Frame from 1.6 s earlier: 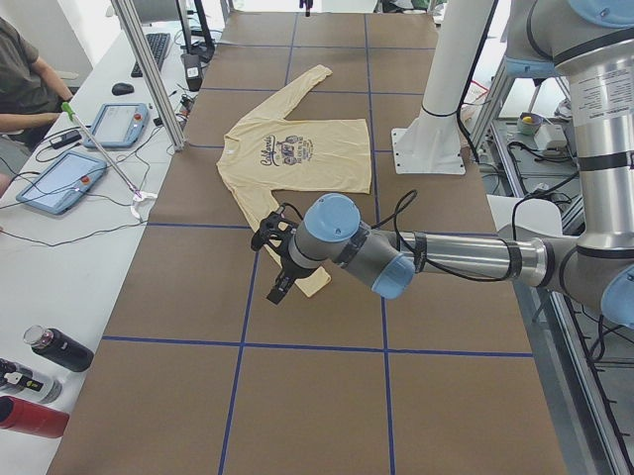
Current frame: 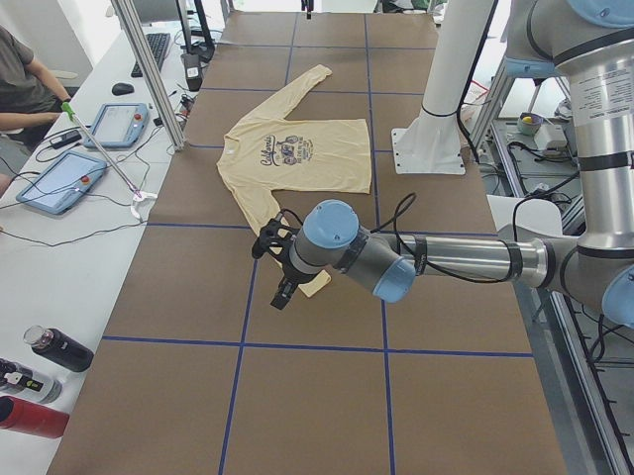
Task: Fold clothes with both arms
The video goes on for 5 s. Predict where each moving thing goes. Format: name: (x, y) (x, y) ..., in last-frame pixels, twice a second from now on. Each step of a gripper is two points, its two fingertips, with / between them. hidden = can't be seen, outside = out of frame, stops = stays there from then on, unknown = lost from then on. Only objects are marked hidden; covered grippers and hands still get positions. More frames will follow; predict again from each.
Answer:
robot's right gripper: (309, 20)/(304, 12) (311, 24)/(306, 17) (313, 44)/(311, 37) (313, 66)/(318, 59) (316, 69)/(322, 63) stops

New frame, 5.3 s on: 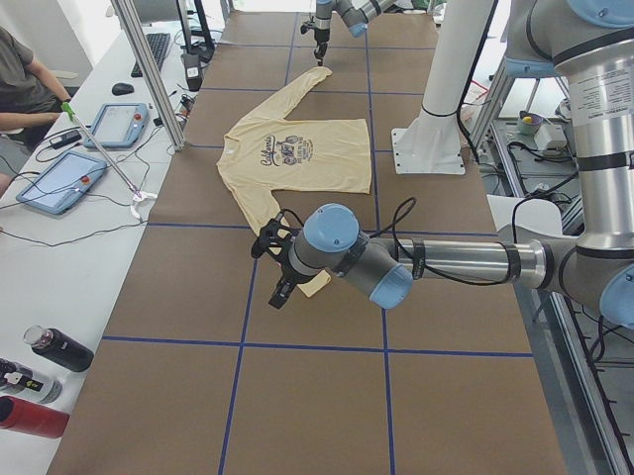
robot's left gripper: (275, 298)/(293, 268) (275, 297)/(293, 267) (274, 293)/(292, 264) (273, 292)/(292, 263) (273, 292)/(292, 263) (273, 293)/(292, 264) (274, 294)/(293, 265) (274, 296)/(293, 266) (275, 297)/(293, 268) (268, 280)/(283, 251) (277, 280)/(288, 252)
robot's right gripper: (321, 66)/(321, 66) (320, 61)/(320, 61) (302, 62)/(302, 62) (280, 77)/(280, 77) (261, 96)/(261, 96) (248, 115)/(248, 115) (251, 125)/(251, 125) (262, 138)/(262, 138) (258, 141)/(261, 138) (264, 122)/(272, 118) (281, 93)/(290, 89)

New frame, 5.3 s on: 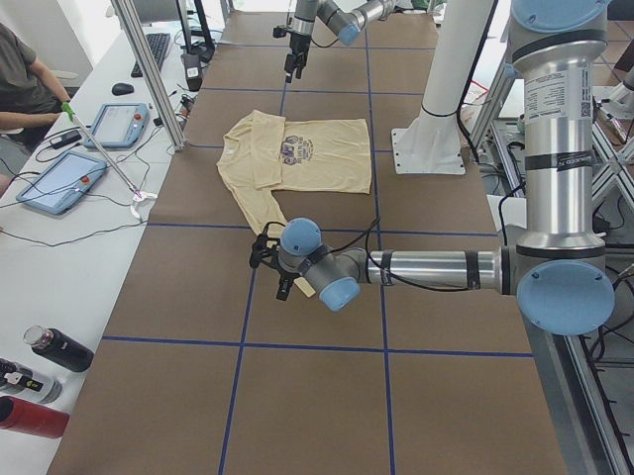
robot's left gripper: (282, 291)/(291, 263) (296, 299)/(303, 275) (300, 297)/(306, 277) (302, 298)/(307, 281) (304, 301)/(308, 285) (306, 300)/(309, 288) (310, 293)/(310, 293) (313, 268)/(313, 268) (297, 220)/(297, 220) (267, 158)/(267, 158) (270, 120)/(270, 120)
robot's right gripper: (289, 84)/(297, 80) (292, 80)/(301, 76) (292, 81)/(301, 77) (291, 81)/(300, 77) (291, 82)/(300, 78) (291, 82)/(301, 78) (292, 83)/(301, 78) (292, 82)/(301, 78) (291, 80)/(300, 76) (288, 76)/(298, 72) (284, 65)/(295, 60)

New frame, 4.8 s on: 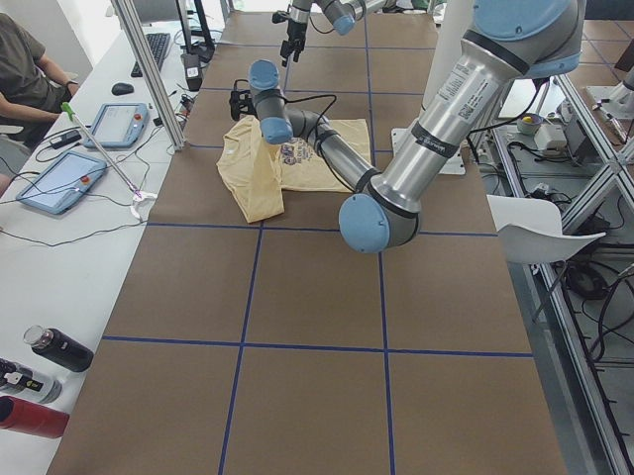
robot's left gripper: (267, 130)/(267, 130) (280, 102)/(280, 102) (290, 95)/(290, 95) (296, 97)/(296, 97) (299, 97)/(299, 97) (301, 96)/(301, 95) (303, 101)/(303, 88) (307, 109)/(308, 91) (308, 127)/(310, 109) (308, 141)/(310, 123) (308, 141)/(311, 121)
robot's right gripper: (285, 67)/(295, 63) (283, 64)/(293, 59) (283, 65)/(293, 59) (283, 64)/(293, 59) (282, 64)/(293, 59) (282, 64)/(292, 59) (282, 65)/(292, 60) (287, 74)/(298, 69) (314, 91)/(326, 87) (350, 110)/(361, 106) (355, 118)/(366, 114)

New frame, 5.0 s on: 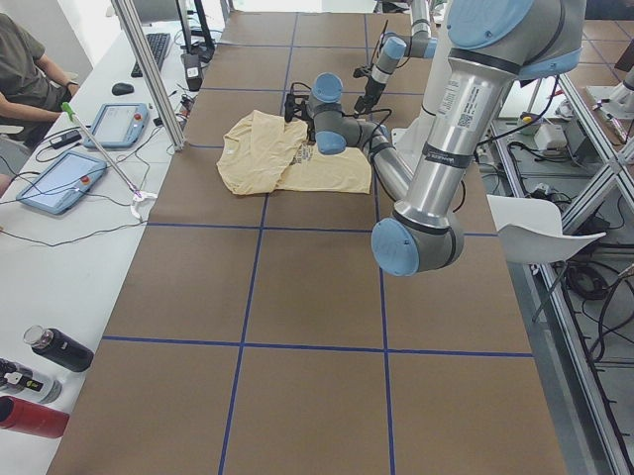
robot's left gripper: (308, 141)/(311, 121) (309, 141)/(311, 121) (309, 141)/(311, 121) (309, 141)/(311, 121) (309, 141)/(311, 121) (310, 147)/(311, 126) (331, 173)/(327, 154) (358, 186)/(353, 170) (363, 190)/(358, 176) (367, 191)/(362, 178) (370, 191)/(365, 179)
robot's right gripper: (355, 118)/(365, 114) (357, 120)/(366, 116) (359, 121)/(367, 117) (360, 122)/(367, 118) (363, 121)/(363, 121) (362, 115)/(362, 115) (363, 111)/(363, 111) stops

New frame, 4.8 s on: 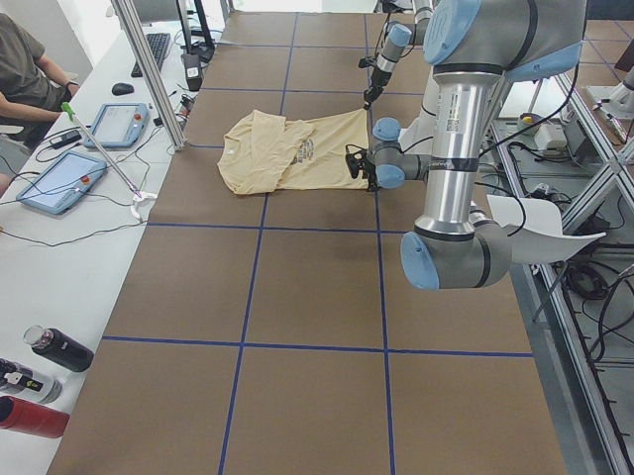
yellow long-sleeved shirt: (291, 152) (291, 152) (295, 151) (302, 148) (308, 145) (303, 146) (297, 146) (291, 146) (285, 146) (280, 146) (279, 146)
robot's left gripper: (369, 191)/(364, 179) (371, 191)/(367, 181) (369, 185)/(369, 185) (371, 176)/(371, 176) (383, 170)/(383, 170) (381, 157)/(381, 157) (340, 151)/(340, 151) (318, 157)/(318, 157) (304, 152)/(304, 152) (280, 158)/(280, 158) (265, 164)/(265, 164)
robot's right gripper: (366, 109)/(366, 109) (366, 109)/(366, 109) (365, 109)/(365, 109) (367, 107)/(367, 107) (379, 99)/(379, 99) (374, 93)/(374, 93) (341, 90)/(341, 90) (318, 73)/(318, 73) (302, 78)/(302, 78) (289, 83)/(289, 83) (277, 86)/(277, 86)

